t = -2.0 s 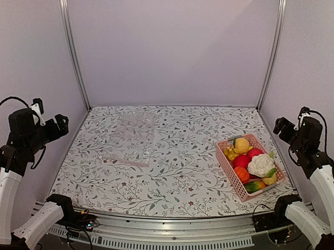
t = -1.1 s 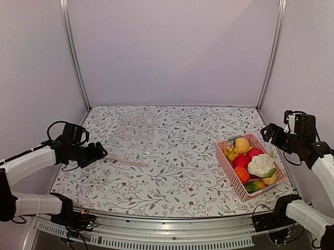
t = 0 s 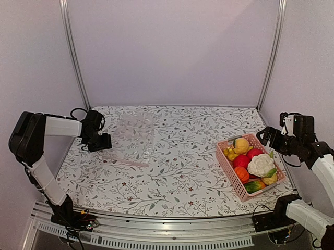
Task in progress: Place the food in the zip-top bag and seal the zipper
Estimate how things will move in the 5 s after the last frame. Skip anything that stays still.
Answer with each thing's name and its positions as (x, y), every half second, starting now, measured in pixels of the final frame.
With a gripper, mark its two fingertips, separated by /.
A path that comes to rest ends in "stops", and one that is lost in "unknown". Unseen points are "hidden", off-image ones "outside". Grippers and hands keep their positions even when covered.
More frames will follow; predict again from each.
clear zip-top bag with pink zipper: (132, 138) (132, 138) (133, 138) (135, 138) (136, 137) (136, 137) (137, 137) (137, 137) (139, 138) (149, 143) (160, 153)
robot's left gripper: (100, 148)/(111, 146) (102, 151)/(112, 150) (102, 151)/(109, 150) (107, 152)/(107, 152) (112, 156)/(118, 155) (135, 148)/(148, 149) (147, 150)/(162, 153) (150, 149)/(160, 152) (155, 150)/(156, 151) (161, 158)/(161, 158) (173, 170)/(173, 170)
robot's right gripper: (257, 135)/(272, 142) (256, 135)/(270, 143) (256, 135)/(270, 143) (256, 135)/(270, 142) (242, 140)/(257, 144) (231, 138)/(248, 140) (239, 135)/(257, 137) (240, 136)/(259, 138) (240, 136)/(259, 138) (239, 137)/(258, 139) (236, 139)/(254, 141)

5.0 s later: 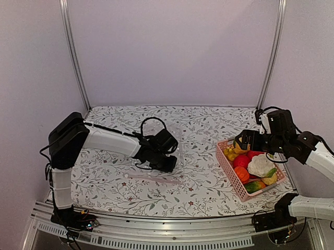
clear zip-top bag with pink zipper: (159, 152) (175, 171) (176, 171) (176, 171) (176, 171) (176, 170) (177, 168) (177, 168) (181, 160) (178, 160) (172, 162)
robot's left gripper: (172, 169)/(172, 169) (186, 189)/(186, 189) (166, 162)/(179, 166) (119, 160)/(134, 158) (118, 162)/(132, 159) (121, 161)/(134, 158) (122, 161)/(135, 158) (125, 159)/(137, 157) (122, 127)/(135, 132) (136, 129)/(143, 140) (149, 128)/(150, 140)
robot's right gripper: (236, 139)/(254, 141) (232, 140)/(250, 141) (216, 147)/(233, 141) (167, 183)/(181, 168) (154, 196)/(163, 184) (154, 196)/(162, 186) (158, 192)/(159, 191) (158, 185)/(158, 185) (166, 161)/(166, 161) (175, 151)/(175, 151) (177, 152)/(177, 152)

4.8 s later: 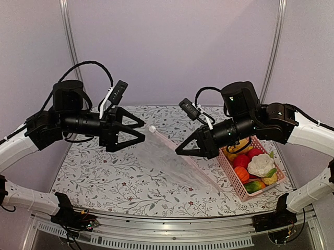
clear zip-top bag with pink zipper: (173, 162) (170, 162) (169, 165) (170, 168) (170, 170) (170, 170) (170, 169) (169, 168) (164, 163) (161, 162) (159, 161)
robot's left gripper: (144, 124)/(145, 138) (151, 135)/(153, 142) (152, 140)/(152, 140) (156, 145)/(156, 145) (157, 146)/(157, 146) (157, 146)/(157, 146) (158, 146)/(158, 146) (158, 143)/(158, 143) (156, 140)/(156, 140) (154, 136)/(154, 136) (151, 133)/(151, 133)
robot's right gripper: (177, 151)/(177, 151) (177, 151)/(177, 151) (178, 148)/(179, 147) (168, 138)/(174, 132) (156, 142)/(161, 136) (156, 140)/(159, 137) (157, 139)/(158, 138) (158, 137)/(159, 136) stops

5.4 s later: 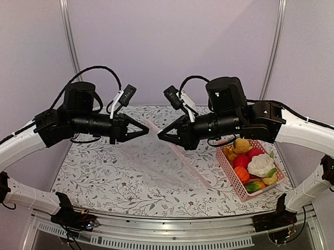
clear zip-top bag with pink zipper: (158, 160) (155, 157) (152, 155) (148, 152) (144, 151) (141, 149) (140, 149) (139, 148) (139, 150) (142, 156) (143, 162)
robot's left gripper: (148, 130)/(148, 130) (143, 126)/(143, 126) (140, 123)/(140, 123) (134, 119)/(134, 119) (127, 117)/(127, 117) (124, 117)/(124, 117) (121, 116)/(121, 116) (120, 115)/(120, 115) (121, 116)/(121, 116) (126, 128)/(126, 128) (128, 132)/(128, 132)
robot's right gripper: (159, 137)/(160, 136) (161, 139)/(162, 138) (165, 142)/(166, 141) (169, 144)/(170, 143) (173, 148)/(174, 147) (175, 150)/(176, 150) (176, 151)/(177, 150) (177, 151)/(178, 150) (176, 153)/(181, 149) (180, 148)/(193, 137) (174, 152)/(184, 142)

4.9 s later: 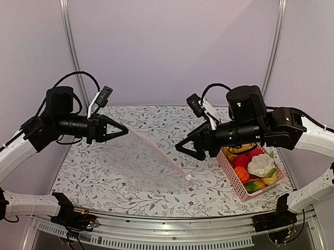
robot's right gripper: (176, 148)/(187, 138) (172, 156)/(181, 147) (168, 159)/(175, 151) (167, 158)/(174, 152) (167, 157)/(173, 150) (168, 152)/(174, 146) (167, 153)/(173, 147) (167, 153)/(172, 149) (165, 156)/(170, 152) (165, 158)/(168, 155) (162, 157)/(163, 155)

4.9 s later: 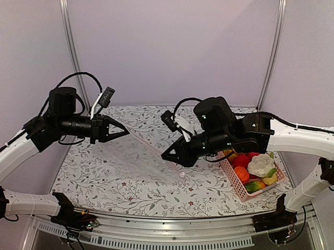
clear zip-top bag with pink zipper: (139, 158) (140, 159) (146, 154) (150, 151) (151, 152) (150, 152) (149, 152) (148, 153) (148, 153) (151, 150) (154, 151)
robot's left gripper: (130, 131)/(130, 131) (133, 132)/(133, 132) (137, 131)/(143, 136) (119, 116)/(131, 116) (150, 143)/(161, 142) (166, 140)/(174, 139) (167, 143)/(174, 143) (165, 146)/(170, 145) (167, 146)/(167, 146) (166, 144)/(166, 144) (163, 148)/(163, 148)
robot's right gripper: (162, 157)/(164, 155) (161, 154)/(161, 154) (165, 150)/(165, 150) (181, 147)/(181, 147) (178, 148)/(178, 148) (174, 150)/(174, 150) (173, 151)/(173, 151) (173, 151)/(173, 151) (173, 152)/(173, 152) (182, 150)/(182, 150) (190, 153)/(190, 153)

